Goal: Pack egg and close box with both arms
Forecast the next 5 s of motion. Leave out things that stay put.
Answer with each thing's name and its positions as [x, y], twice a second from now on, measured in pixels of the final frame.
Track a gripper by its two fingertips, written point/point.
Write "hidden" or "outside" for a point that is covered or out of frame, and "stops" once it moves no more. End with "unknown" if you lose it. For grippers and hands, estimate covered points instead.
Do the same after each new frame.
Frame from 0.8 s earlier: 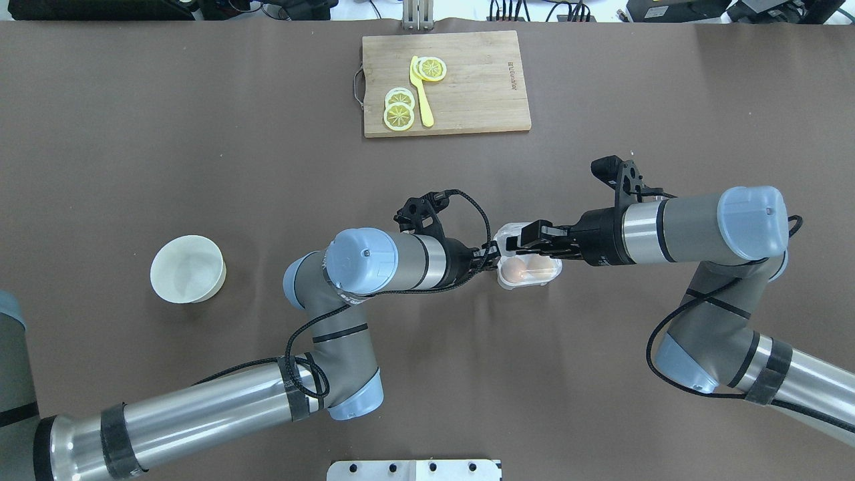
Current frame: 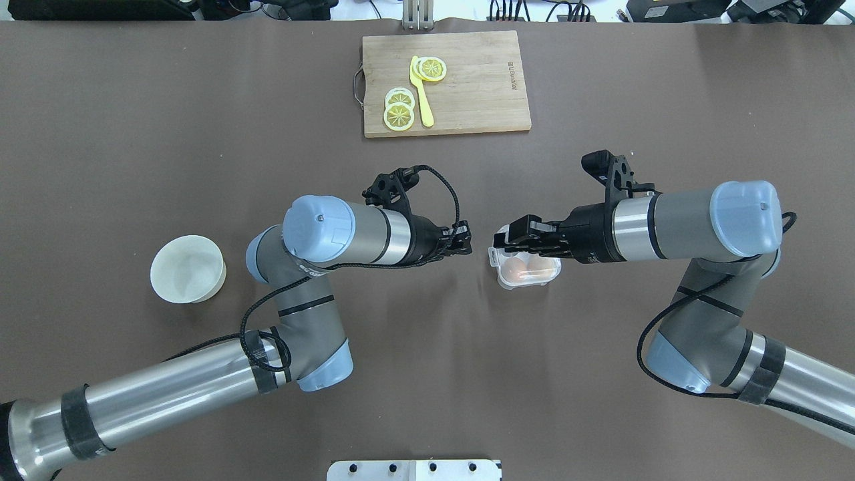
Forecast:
robot's left gripper: [476, 249]/[476, 249] [440, 237]/[450, 232] [371, 204]/[409, 185] [279, 159]/[326, 147] [109, 128]/[161, 138] outside outside outside outside outside outside
robot's right gripper: [502, 238]/[512, 242] [485, 228]/[517, 242] [516, 196]/[560, 217] [619, 148]/[671, 160] [753, 134]/[811, 129] outside outside outside stops

